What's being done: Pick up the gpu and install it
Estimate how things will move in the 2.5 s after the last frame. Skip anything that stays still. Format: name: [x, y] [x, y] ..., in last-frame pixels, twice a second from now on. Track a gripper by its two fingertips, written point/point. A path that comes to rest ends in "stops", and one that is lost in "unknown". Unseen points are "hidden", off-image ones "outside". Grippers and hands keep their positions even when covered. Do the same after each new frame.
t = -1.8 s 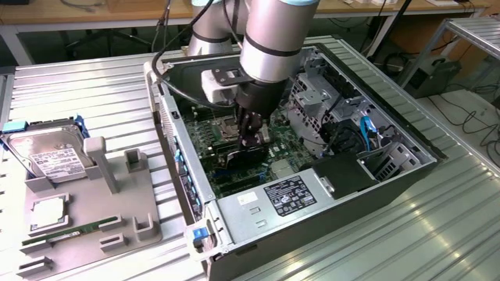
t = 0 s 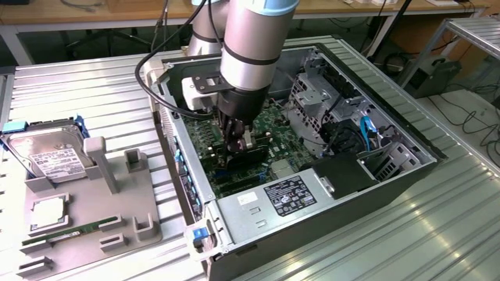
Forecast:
gripper: [268, 151]/[268, 151] [272, 147]/[272, 148] [276, 144]/[276, 144] [281, 142]/[281, 143] [285, 141]/[285, 141] [286, 141]/[286, 141]

